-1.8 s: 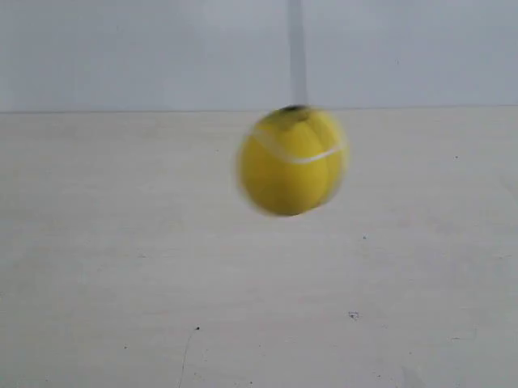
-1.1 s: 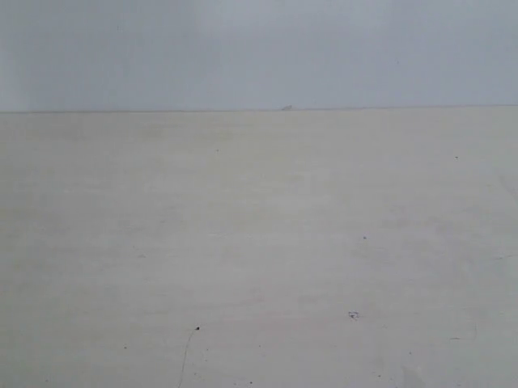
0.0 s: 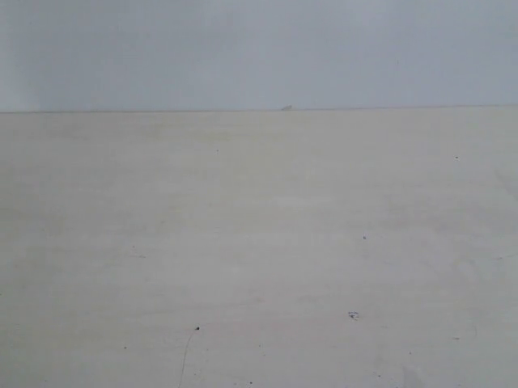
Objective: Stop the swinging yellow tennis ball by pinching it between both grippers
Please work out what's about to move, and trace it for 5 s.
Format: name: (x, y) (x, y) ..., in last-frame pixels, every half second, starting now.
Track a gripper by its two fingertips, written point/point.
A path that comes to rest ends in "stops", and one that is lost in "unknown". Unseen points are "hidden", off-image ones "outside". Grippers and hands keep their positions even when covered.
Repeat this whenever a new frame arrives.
yellow tennis ball: hidden (6, 192) (172, 206) (136, 217) (264, 169) (186, 242) (101, 291) (318, 230) (173, 293) (118, 274) (221, 288)
robot's left gripper: outside outside outside outside outside outside outside outside (3, 59)/(6, 60) (69, 114)/(71, 116) (90, 139)/(92, 140)
robot's right gripper: outside outside outside outside outside outside outside outside (475, 54)/(475, 54) (410, 83)/(410, 83) (376, 102)/(376, 102)

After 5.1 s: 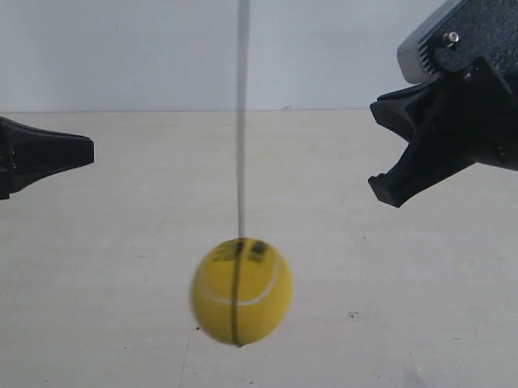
yellow tennis ball: (242, 291) (209, 302) (210, 342) (214, 316) (228, 284) (255, 241) (231, 269) (188, 316) (187, 318) (200, 310) (223, 276)
robot's left gripper: (99, 149)/(100, 150) (114, 197)/(115, 198) (120, 211)/(121, 212) (122, 259)/(122, 261) (117, 251)/(118, 254) (136, 269)/(136, 273) (145, 259)/(145, 263) (145, 247)/(145, 251) (165, 268)/(165, 272) (168, 276)/(168, 281) (168, 276)/(168, 281)
robot's right gripper: (375, 109)/(375, 109) (367, 152)/(367, 152) (346, 195)/(346, 195) (329, 211)/(329, 211) (332, 209)/(332, 209) (320, 222)/(320, 222) (311, 247)/(311, 247) (283, 241)/(283, 241) (283, 241)/(283, 241) (287, 268)/(287, 268) (263, 293)/(263, 293)

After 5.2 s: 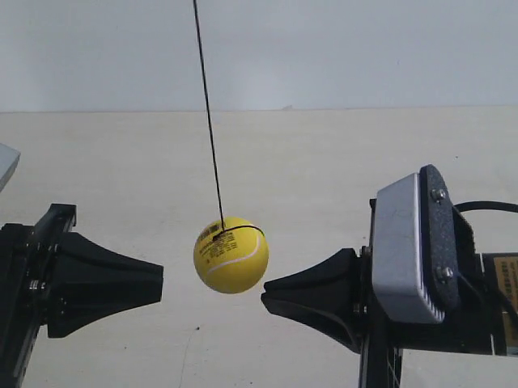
yellow tennis ball: (231, 255) (218, 303) (215, 298) (220, 261) (220, 293) (230, 281) (225, 278) (215, 292) (217, 296) (218, 302) (219, 303)
robot's left gripper: (170, 280)/(170, 285) (176, 279)/(176, 284) (176, 274)/(176, 279) (185, 271)/(185, 275) (186, 265)/(186, 269) (186, 265)/(186, 269) (186, 268)/(186, 272) (185, 252)/(186, 257) (204, 258)/(205, 262) (207, 259)/(208, 264) (207, 261)/(208, 265)
robot's right gripper: (260, 294)/(260, 294) (268, 282)/(268, 282) (260, 276)/(260, 276) (261, 264)/(261, 264) (238, 263)/(238, 263) (254, 266)/(254, 266) (276, 253)/(276, 253) (259, 256)/(259, 256) (252, 268)/(252, 268) stops

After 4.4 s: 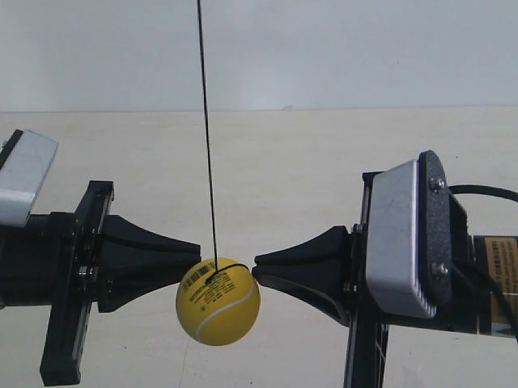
yellow tennis ball: (218, 302) (219, 303) (219, 304) (230, 285) (249, 262) (240, 272) (230, 276) (244, 263) (223, 276) (226, 269) (242, 278)
robot's left gripper: (207, 257)/(208, 262) (207, 261)/(208, 265) (207, 261)/(208, 265) (206, 260)/(206, 264) (171, 237)/(171, 241) (166, 243)/(166, 247) (163, 255)/(163, 260) (162, 252)/(162, 257) (113, 140)/(115, 144) (52, 73)/(56, 76) outside
robot's right gripper: (251, 268)/(251, 268) (251, 268)/(251, 268) (251, 268)/(251, 268) (263, 254)/(263, 254) (284, 238)/(284, 238) (295, 232)/(295, 232) (301, 237)/(301, 237) (296, 233)/(296, 233) (332, 128)/(332, 128) (358, 53)/(358, 53) outside

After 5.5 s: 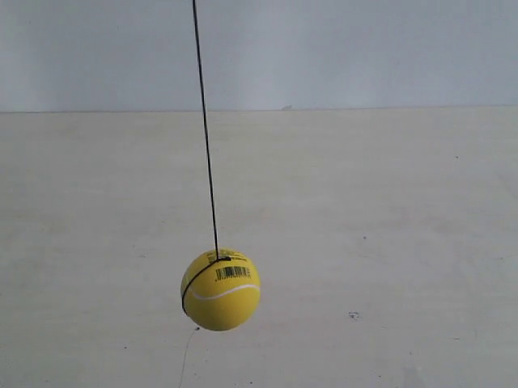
yellow tennis ball: (220, 289) (228, 254) (204, 253) (197, 263) (193, 261) (178, 259) (163, 256) (152, 252) (141, 249) (133, 259) (129, 266)

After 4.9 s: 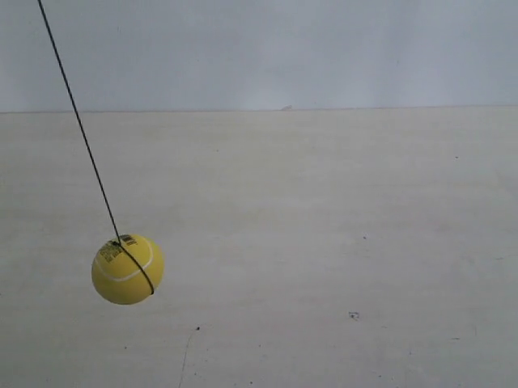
yellow tennis ball: (127, 269) (136, 255) (161, 278) (162, 291) (163, 304) (119, 293) (155, 292) (159, 332) (121, 302) (158, 319) (137, 324)

